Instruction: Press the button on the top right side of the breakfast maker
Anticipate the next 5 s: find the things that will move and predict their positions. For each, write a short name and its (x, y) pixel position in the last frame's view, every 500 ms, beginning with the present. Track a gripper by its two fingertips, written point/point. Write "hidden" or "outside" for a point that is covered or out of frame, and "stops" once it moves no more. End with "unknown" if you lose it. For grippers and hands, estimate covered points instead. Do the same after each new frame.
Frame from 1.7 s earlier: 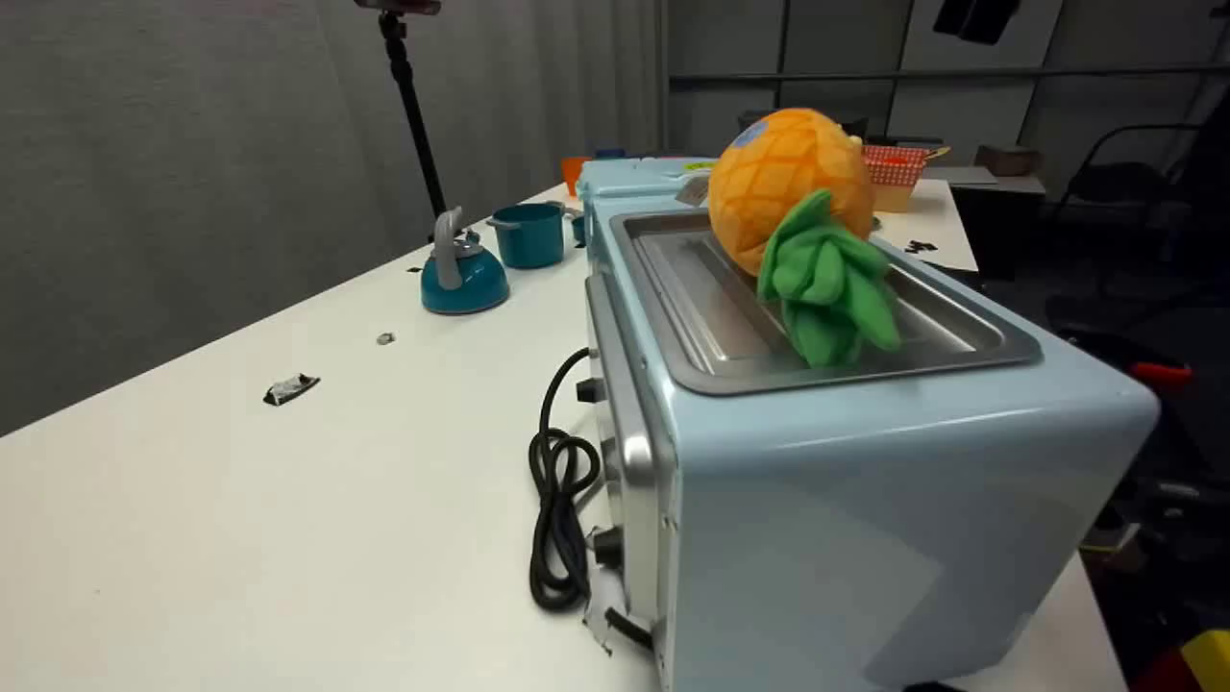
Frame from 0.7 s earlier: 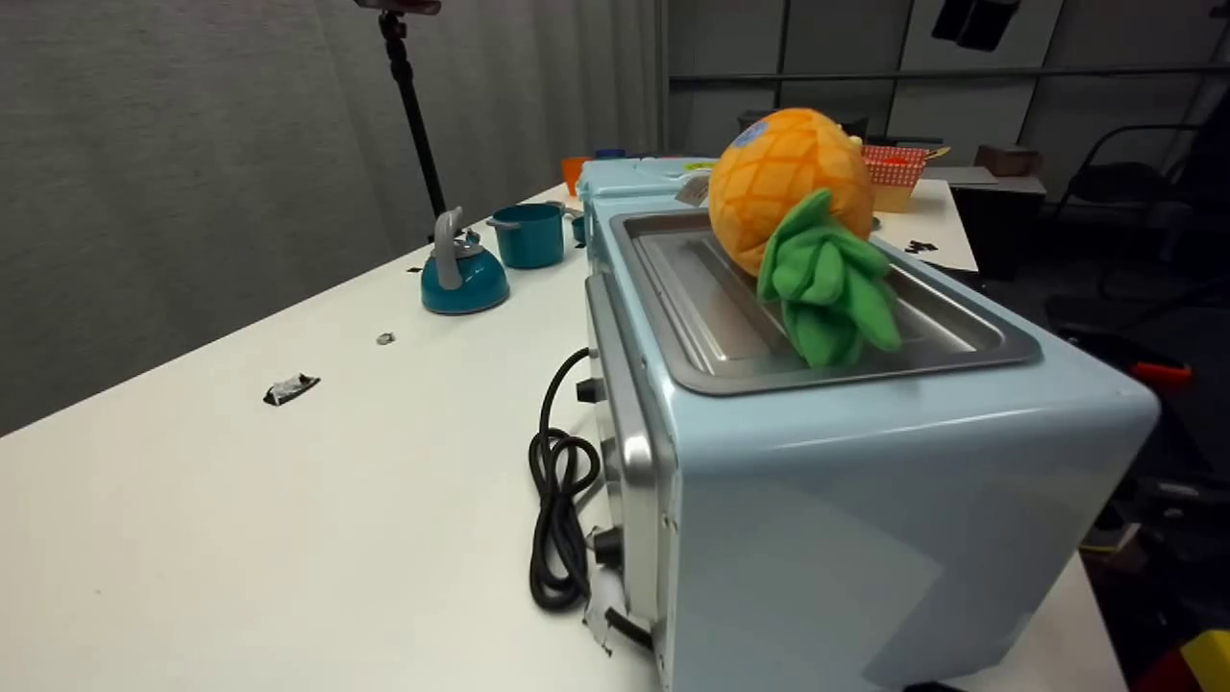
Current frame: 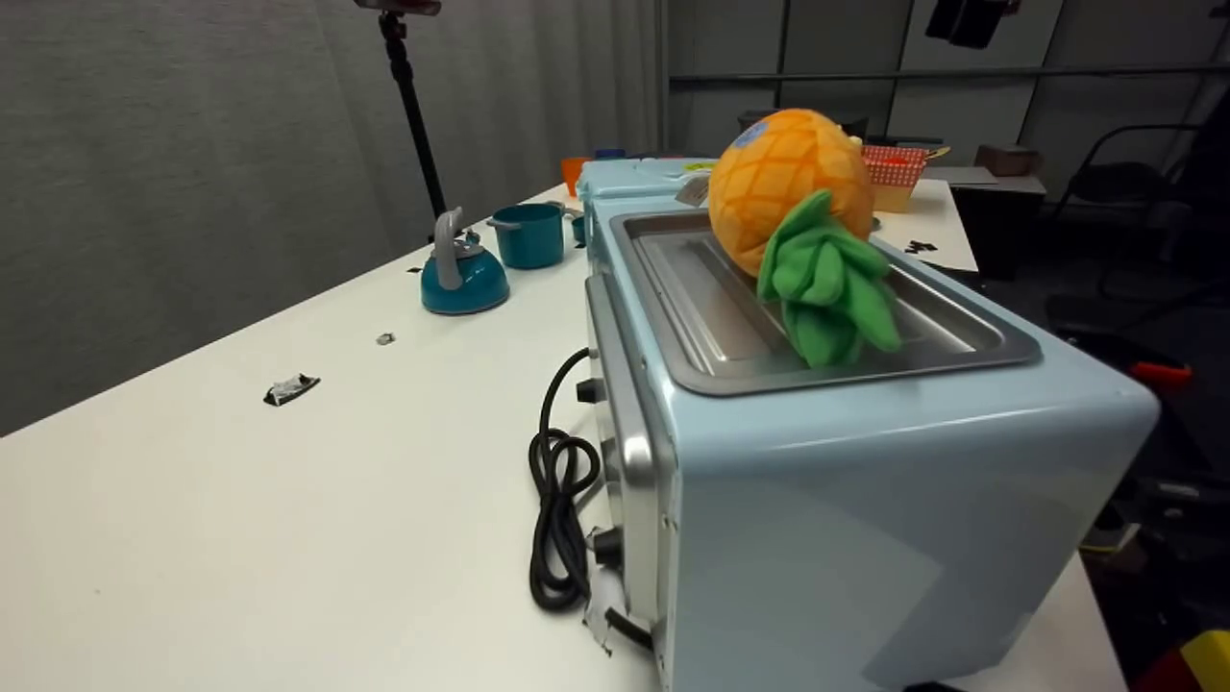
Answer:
gripper: (942, 38)/(967, 47) (935, 65)/(954, 75) (876, 76)/(881, 86) (797, 104)/(793, 118) (774, 111)/(768, 125) (772, 135)/(765, 154) (731, 160)/(712, 183) (690, 142)/(661, 162) (653, 164)/(637, 175) (640, 161)/(640, 161) (656, 164)/(656, 164)

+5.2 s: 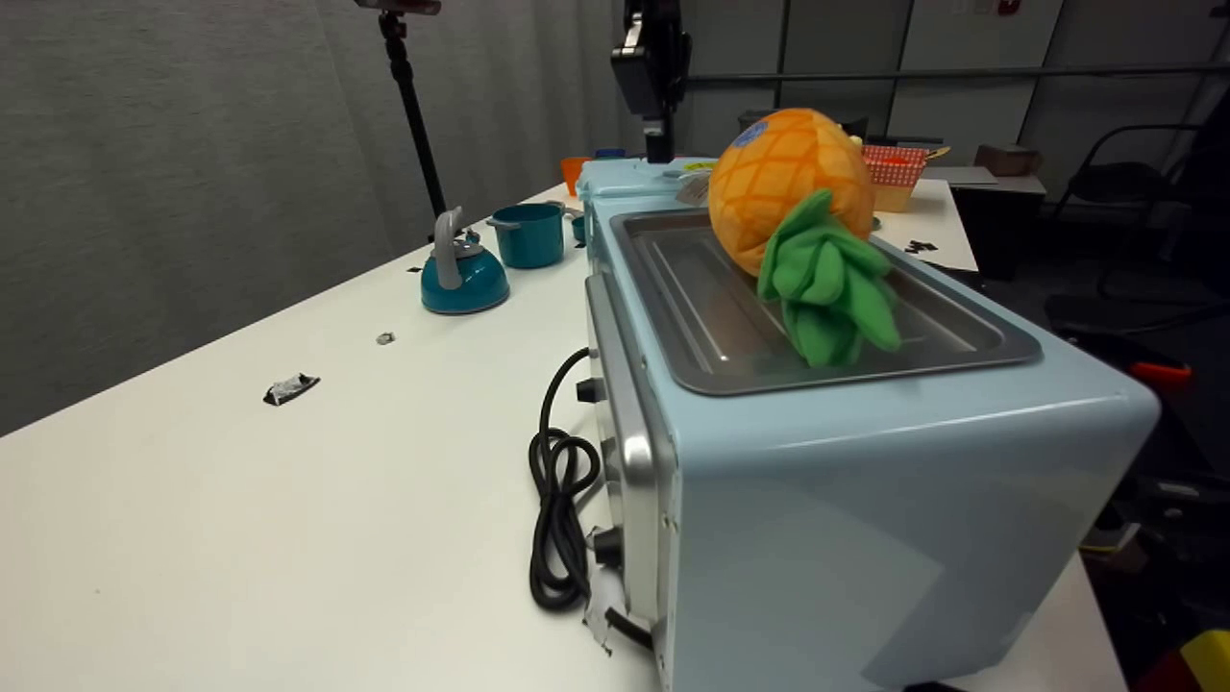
gripper: (662, 163)/(661, 164) (675, 164)/(675, 164) (674, 165)/(673, 166) (671, 171)/(671, 171) (672, 174)/(672, 174) (674, 178)/(674, 178) (681, 177)/(680, 178) (685, 177)/(684, 177) (685, 172)/(685, 172) (670, 140)/(669, 140) (640, 95)/(640, 95)

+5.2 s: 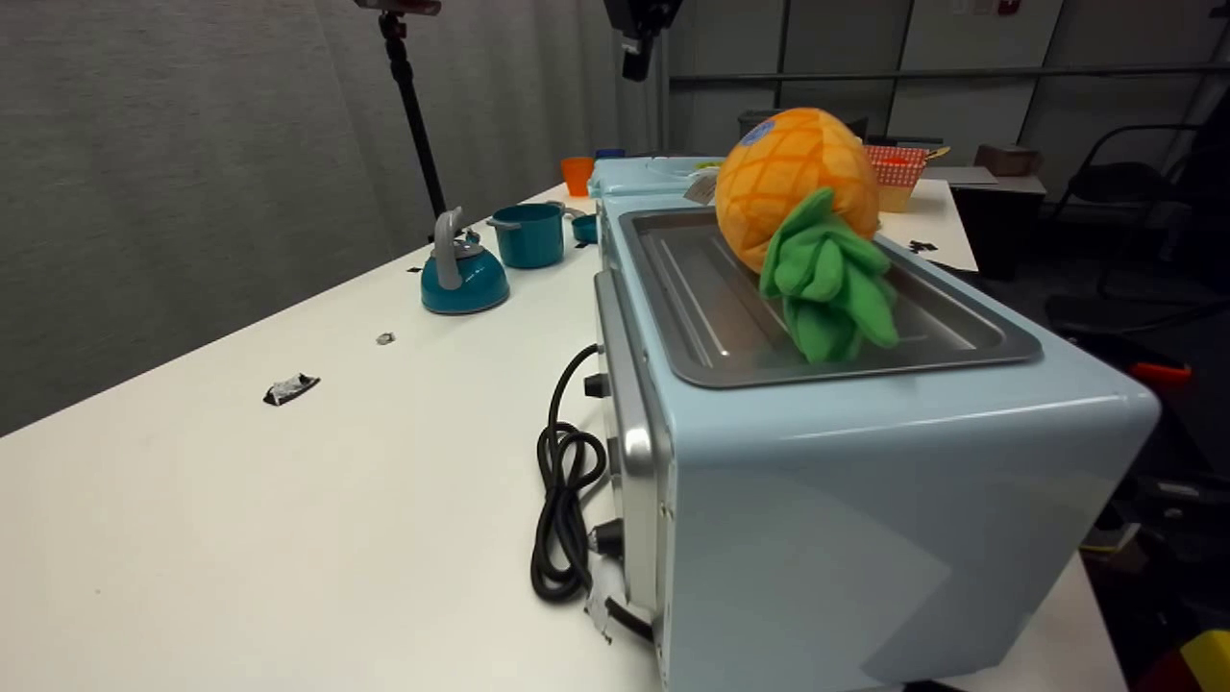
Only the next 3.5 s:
gripper: (635, 80)/(635, 80) (633, 37)/(612, 41) outside outside stops

